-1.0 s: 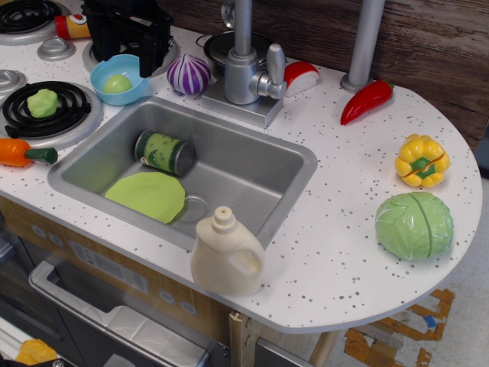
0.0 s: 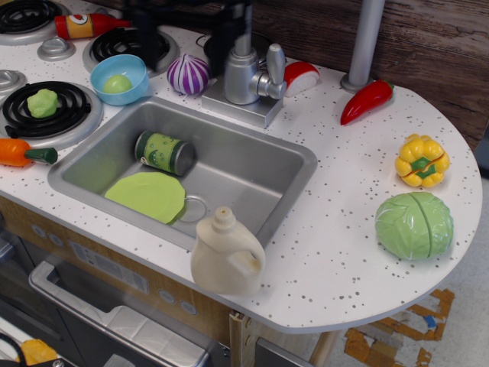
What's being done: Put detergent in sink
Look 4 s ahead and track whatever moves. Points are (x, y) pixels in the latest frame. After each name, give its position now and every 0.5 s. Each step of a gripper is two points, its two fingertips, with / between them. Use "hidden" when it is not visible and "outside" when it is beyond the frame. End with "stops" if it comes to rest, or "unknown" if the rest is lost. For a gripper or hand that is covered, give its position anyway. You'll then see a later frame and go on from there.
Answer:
cream detergent bottle: (227, 255) (227, 255) (227, 255) (227, 255) (227, 255) (227, 255) (227, 255) (220, 254) (199, 243)
black robot gripper: (151, 66)/(216, 72) (191, 106)/(241, 97) (230, 145)/(265, 122) (236, 181)/(253, 148) (249, 216)/(246, 174) (250, 240)/(240, 195) (234, 257)/(229, 213) (218, 268)/(213, 226) (208, 256)/(206, 229)

